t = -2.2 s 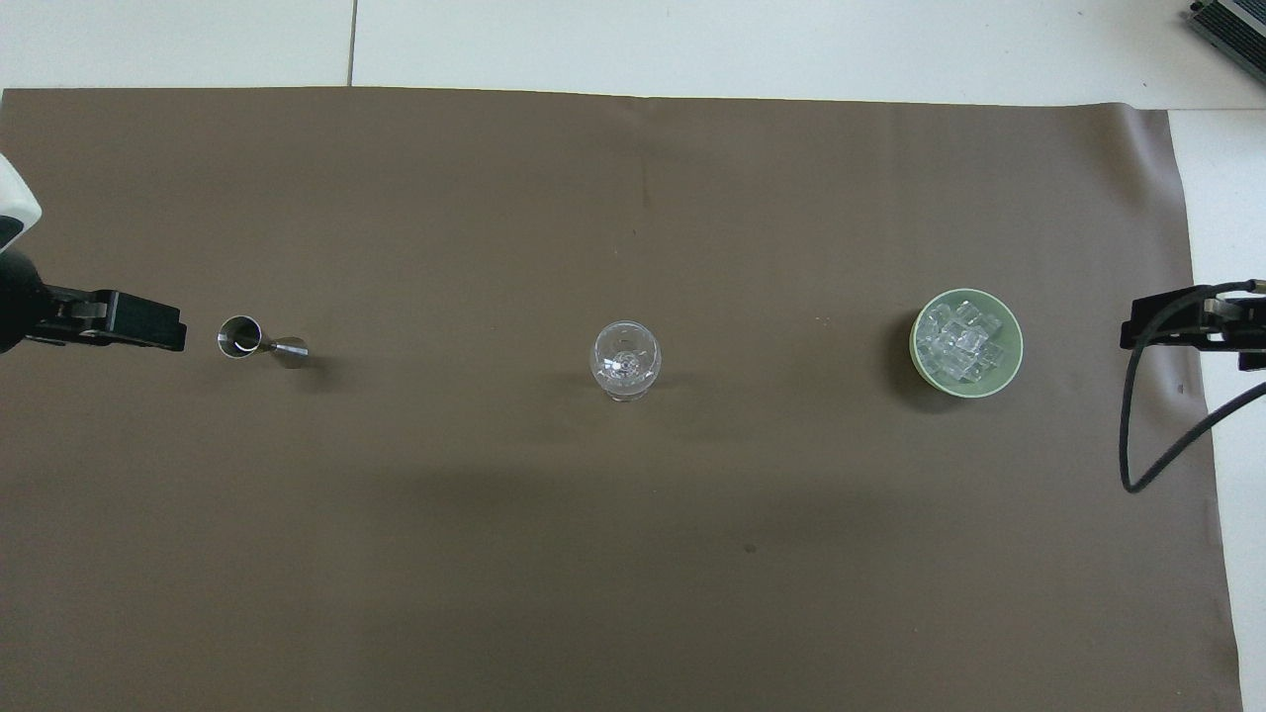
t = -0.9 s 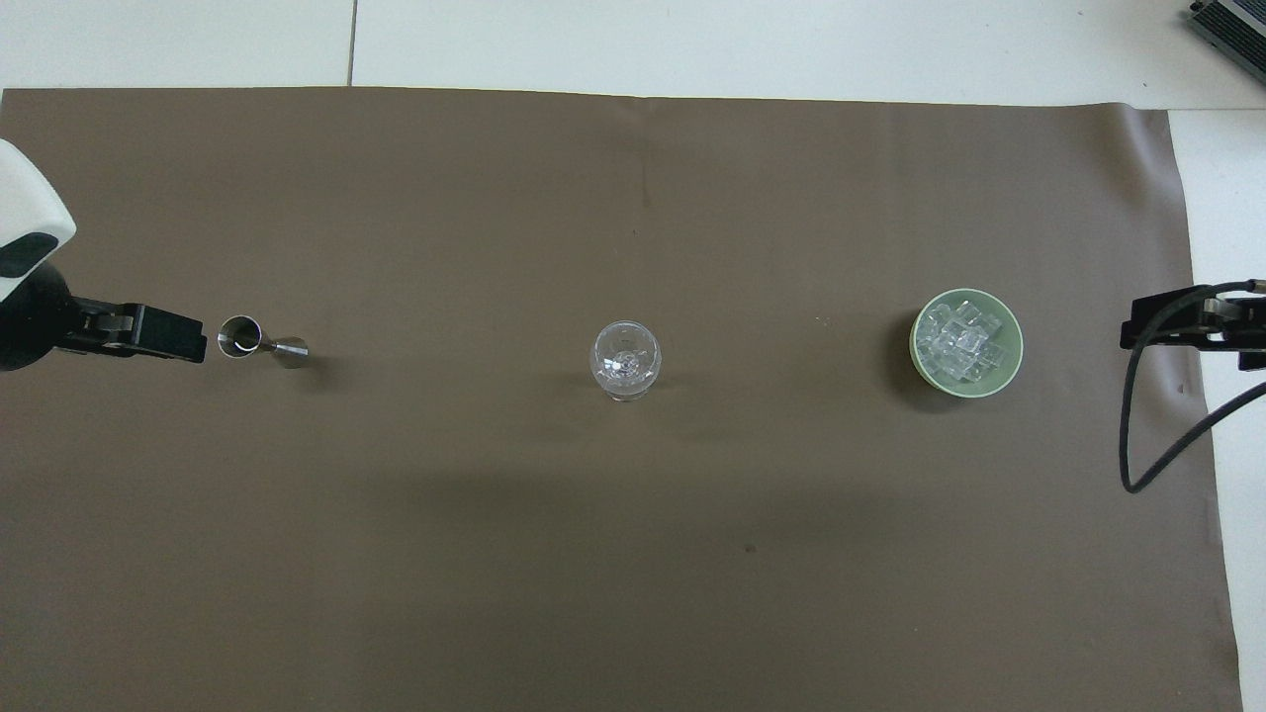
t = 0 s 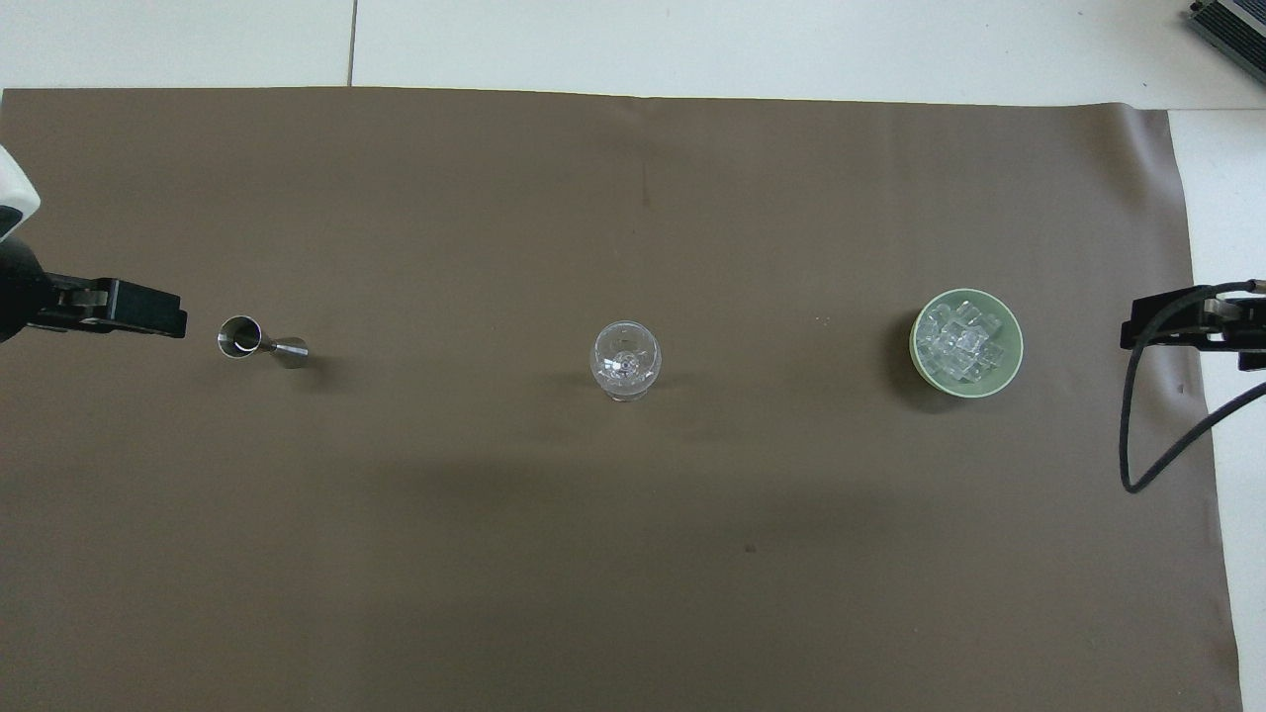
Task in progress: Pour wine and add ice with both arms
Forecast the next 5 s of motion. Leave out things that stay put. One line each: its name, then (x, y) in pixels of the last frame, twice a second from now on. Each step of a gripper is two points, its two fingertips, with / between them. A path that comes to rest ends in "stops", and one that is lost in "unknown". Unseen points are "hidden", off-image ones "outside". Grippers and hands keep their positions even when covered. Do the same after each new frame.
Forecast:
robot's left gripper: (175, 322)/(65, 318) (173, 301)/(66, 299) (167, 288)/(61, 287) (146, 269)/(45, 276) (145, 252)/(56, 271) (148, 246)/(61, 266) (143, 259)/(65, 294) (172, 256)/(118, 320) (171, 245)/(141, 324) (167, 267)/(153, 347) (180, 290)/(175, 366)

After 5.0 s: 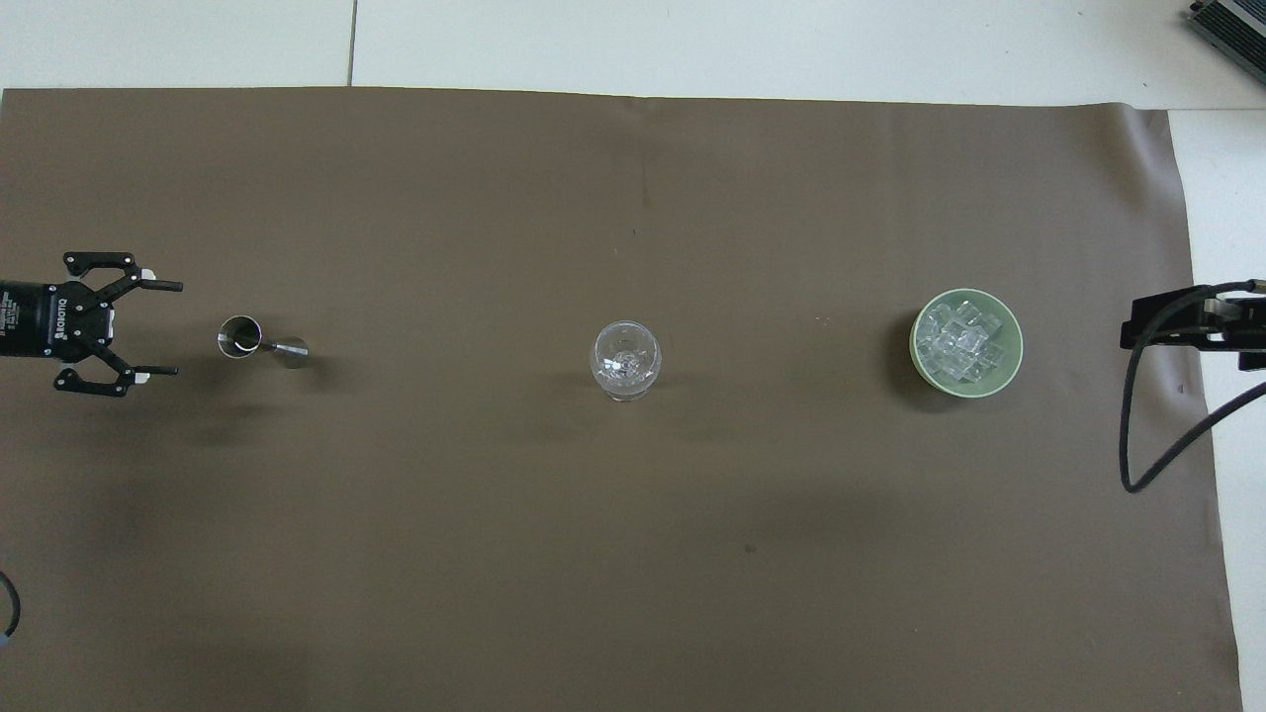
robot's left gripper: (180, 291)/(176, 367) (204, 315)/(211, 385) (215, 326)/(228, 392) (239, 325)/(256, 384) (261, 334)/(278, 384) (261, 332)/(279, 380) (261, 330)/(280, 376) (261, 326)/(280, 368) (267, 325)/(285, 365) stops

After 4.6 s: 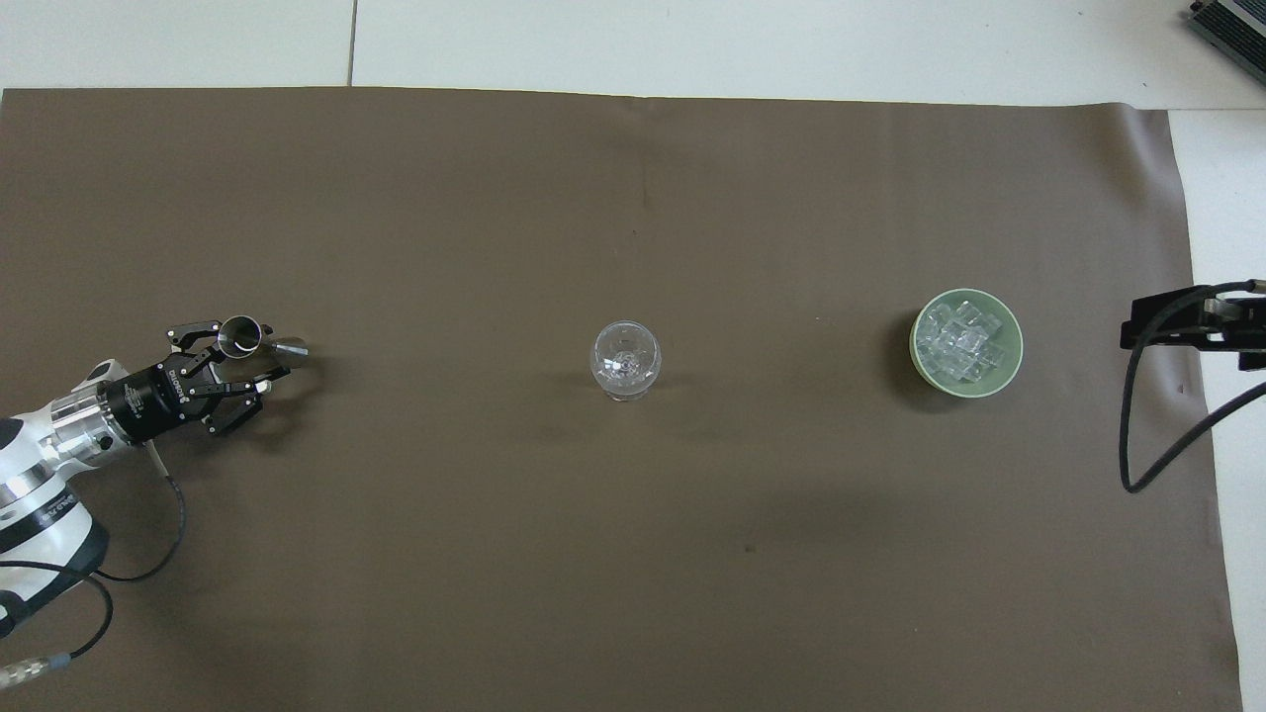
steel jigger: (259, 342) (261, 350) (258, 345) (264, 331) (289, 318) (344, 309) (394, 301) (446, 288) (504, 289) (558, 300) (574, 317)
robot's left gripper: (267, 328)/(284, 365) (273, 339)/(279, 352) (271, 337)/(277, 351) (272, 322)/(278, 337) (306, 310)/(311, 325) (359, 302)/(363, 319) (412, 293)/(416, 311) (453, 281)/(457, 301) (513, 268)/(518, 287) (553, 296)/(557, 316) (567, 309)/(570, 329)

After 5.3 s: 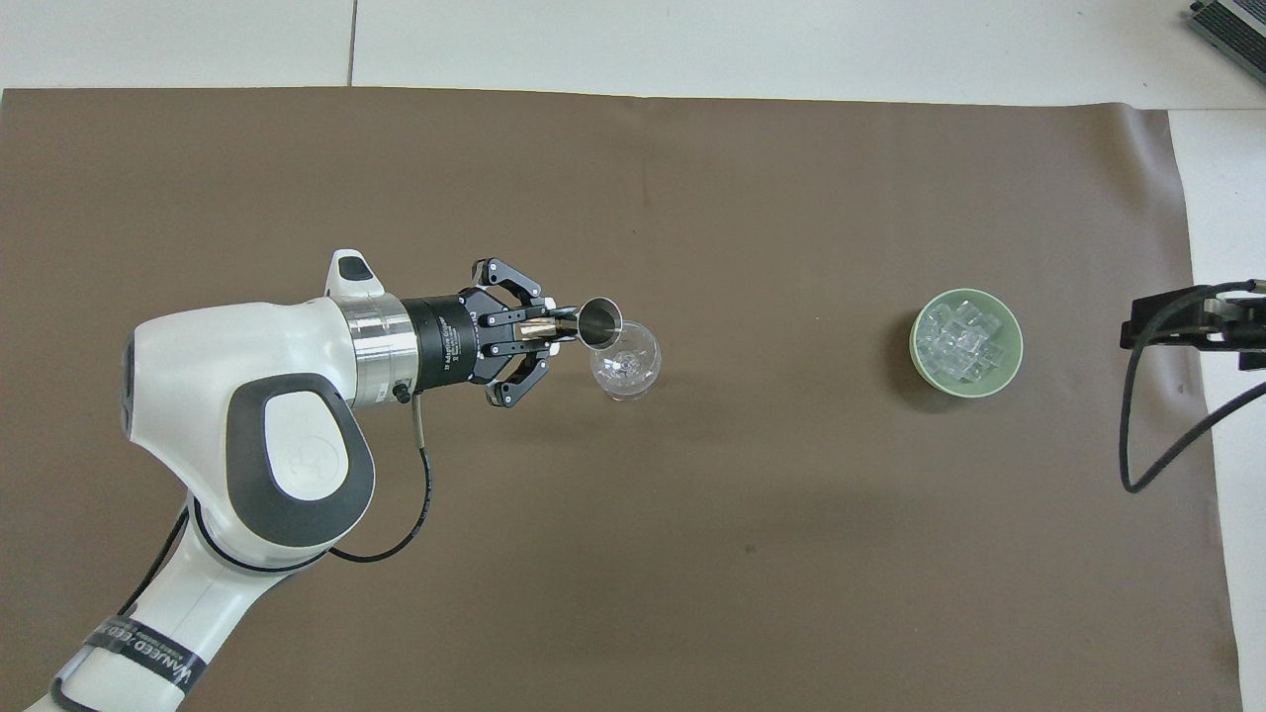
steel jigger: (582, 324) (582, 320) (574, 320) (578, 314) (576, 312) (572, 304) (568, 291) (566, 282) (567, 279) (584, 275) (591, 273)
robot's left gripper: (571, 307)/(574, 326) (571, 302)/(572, 321) (562, 300)/(562, 319) (570, 290)/(569, 308) (571, 293)/(567, 311) (566, 287)/(560, 303) (567, 270)/(559, 286) (568, 264)/(559, 279) (568, 258)/(556, 272) (584, 257)/(570, 269) (590, 254)/(574, 265)

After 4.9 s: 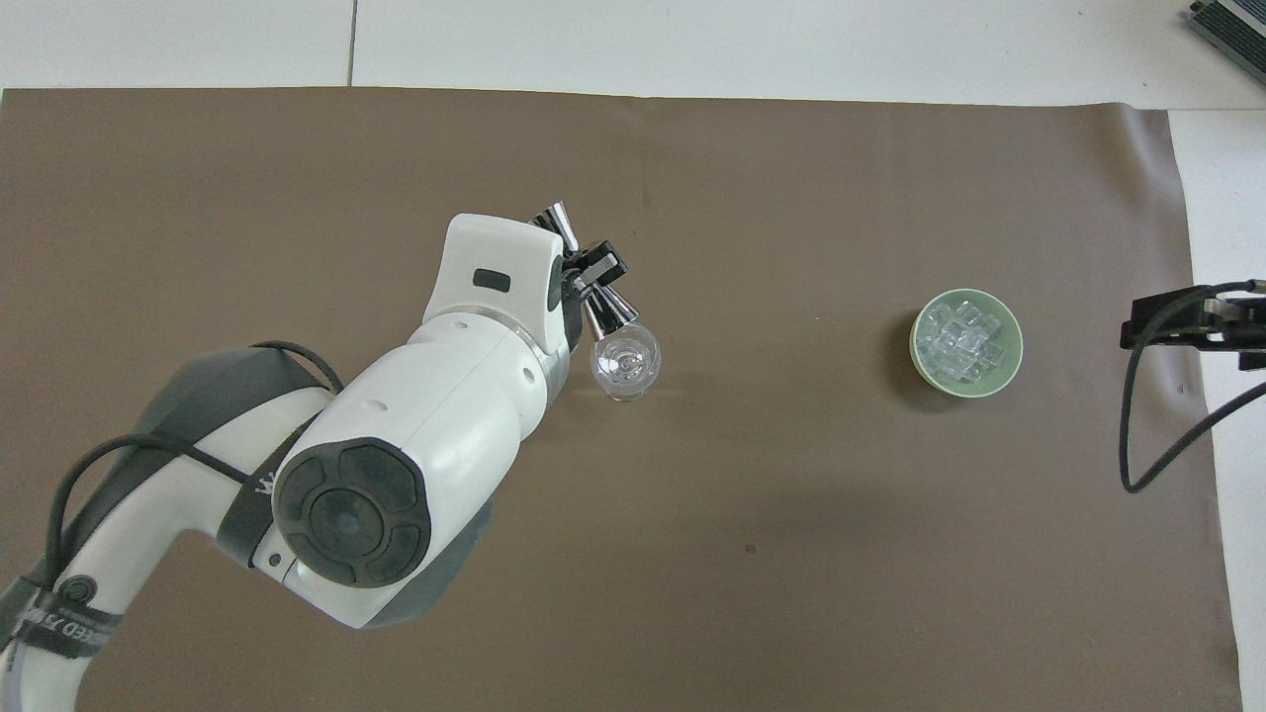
steel jigger: (589, 273) (595, 273) (591, 275) (538, 275) (460, 271) (391, 262) (332, 275) (299, 280) (246, 276) (228, 273) (218, 275)
robot's left gripper: (589, 254)/(573, 266) (594, 254)/(577, 265) (595, 258)/(582, 272) (542, 252)/(534, 269) (455, 246)/(451, 265) (378, 242)/(377, 262) (326, 265)/(328, 284) (302, 277)/(306, 295) (252, 276)/(258, 292) (242, 268)/(250, 283) (229, 271)/(238, 284)
robot's right gripper: (1241, 355)/(1130, 335) (1241, 355)/(1130, 335) (1231, 350)/(1122, 339) (1226, 354)/(1119, 345) (1221, 351)/(1115, 346) (1204, 330)/(1101, 326) (1161, 311)/(1065, 307) (1131, 313)/(1040, 310) (1125, 320)/(1036, 321) stops

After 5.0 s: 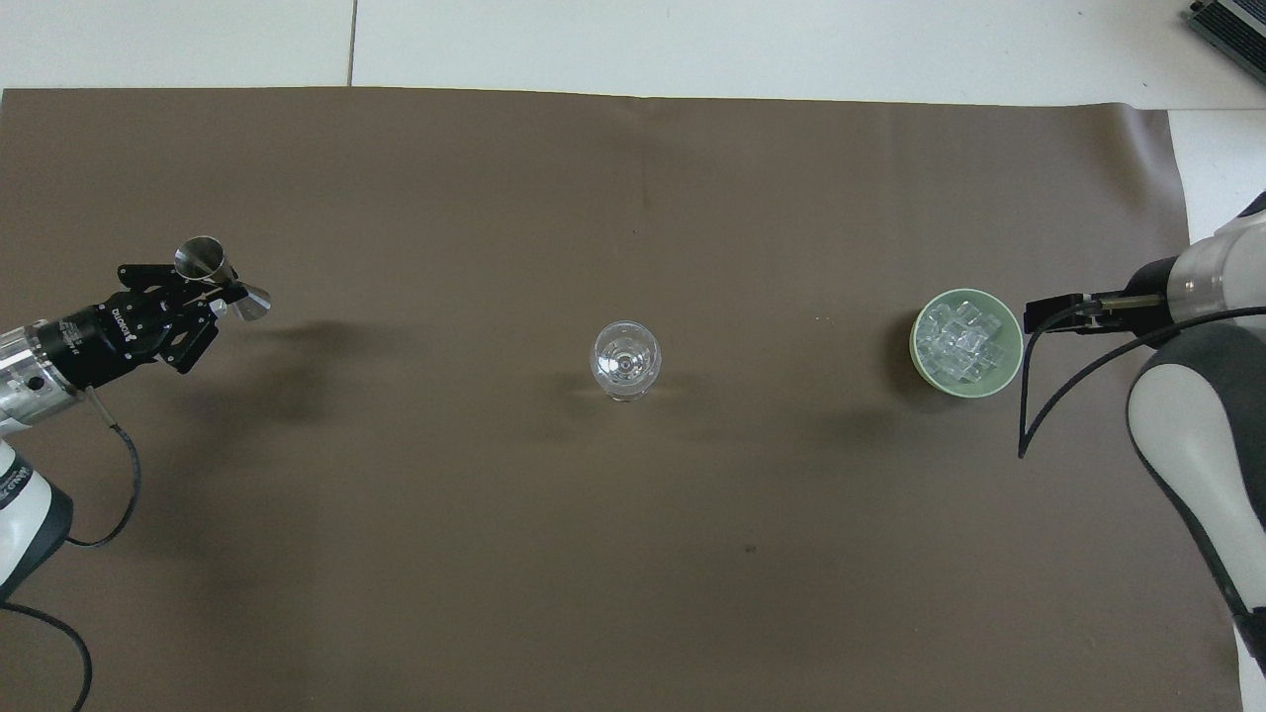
steel jigger: (218, 275) (222, 285) (241, 310) (251, 319) (260, 321) (266, 323) stops
robot's left gripper: (231, 271)/(239, 284) (236, 281)/(244, 293) (253, 305)/(261, 317) (264, 315)/(273, 326) (269, 313)/(278, 325) (275, 315)/(284, 326) (280, 319)/(289, 330) (272, 312)/(293, 338) (249, 304)/(292, 358) (245, 306)/(287, 362) (236, 318)/(275, 381)
robot's right gripper: (1115, 319)/(1028, 321) (1115, 319)/(1028, 321) (1116, 319)/(1029, 321) (1116, 319)/(1029, 321) (1097, 305)/(1012, 307) (1054, 296)/(975, 299) (1014, 318)/(941, 322) (1006, 333)/(937, 336) (993, 336)/(947, 338) (989, 339)/(954, 340) (979, 340)/(962, 340)

